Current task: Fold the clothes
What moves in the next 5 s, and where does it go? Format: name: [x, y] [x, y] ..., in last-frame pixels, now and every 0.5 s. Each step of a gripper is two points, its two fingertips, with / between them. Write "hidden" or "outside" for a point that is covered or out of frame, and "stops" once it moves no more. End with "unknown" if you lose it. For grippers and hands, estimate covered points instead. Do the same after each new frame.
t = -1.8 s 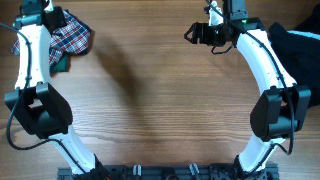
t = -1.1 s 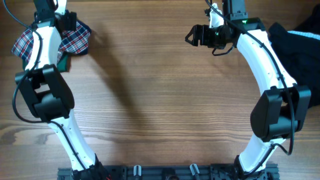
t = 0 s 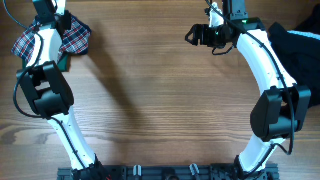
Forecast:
robot's left gripper: [56, 14]/[64, 16] [60, 21]/[62, 21] [56, 17]/[56, 17] [45, 17]/[45, 17] [28, 16]/[31, 16] [35, 16]/[56, 14] [46, 16]/[68, 17] [57, 13]/[74, 20] [60, 18]/[75, 25] [62, 22]/[77, 29] [60, 29]/[67, 32]

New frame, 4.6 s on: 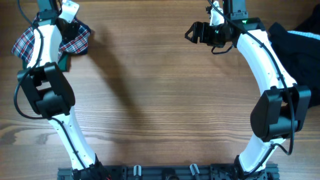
folded plaid garment: [51, 38] [50, 39] [50, 36] [47, 35] [43, 36] stops
robot's left gripper: [61, 23]/[75, 30] [63, 30]/[64, 31] [64, 20]/[64, 20] [50, 21]/[51, 21] [39, 17]/[39, 17] [20, 19]/[43, 15] [34, 16]/[35, 16] [35, 22]/[35, 22] [37, 35]/[37, 35] [31, 40]/[34, 39] [8, 29]/[35, 19]

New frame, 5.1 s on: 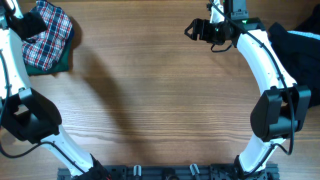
robot's left gripper: [20, 34]/[42, 24] [40, 20]/[41, 20] [59, 21]/[59, 21] [61, 16]/[75, 15] outside [42, 24]/[59, 22] [31, 23]/[50, 20] [25, 21]/[46, 16] [35, 16]/[60, 11] [89, 33]/[110, 30] [127, 32]/[150, 37]
robot's right gripper: [186, 32]/[203, 36] [186, 33]/[203, 37] [186, 33]/[203, 37] [186, 33]/[203, 38] [186, 34]/[203, 38] [186, 34]/[203, 38] [186, 36]/[203, 40] [186, 33]/[203, 37] [185, 24]/[202, 28] [195, 38]/[215, 43] [244, 28]/[269, 39]

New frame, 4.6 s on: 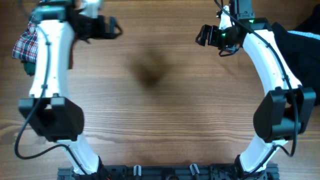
robot's left gripper: [101, 33]/[122, 33] [129, 32]/[152, 38] [136, 34]/[159, 40] [104, 29]/[136, 33] [102, 33]/[134, 36] [98, 15]/[131, 18] [93, 7]/[125, 20] [81, 48]/[111, 58] [75, 82]/[103, 85] [81, 94]/[106, 94] [85, 95]/[109, 95]
robot's right gripper: [198, 40]/[218, 45] [261, 32]/[285, 45] [279, 47]/[303, 61] [296, 52]/outside [293, 49]/outside [288, 48]/[316, 63] [284, 48]/[310, 63] stops

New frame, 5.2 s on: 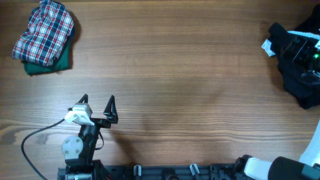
robot's right gripper: [284, 48]/[310, 63] [284, 48]/[310, 63] [283, 48]/[309, 63] [249, 30]/[283, 30] [230, 72]/[258, 67] [224, 91]/[250, 86] [221, 95]/[247, 90] stops

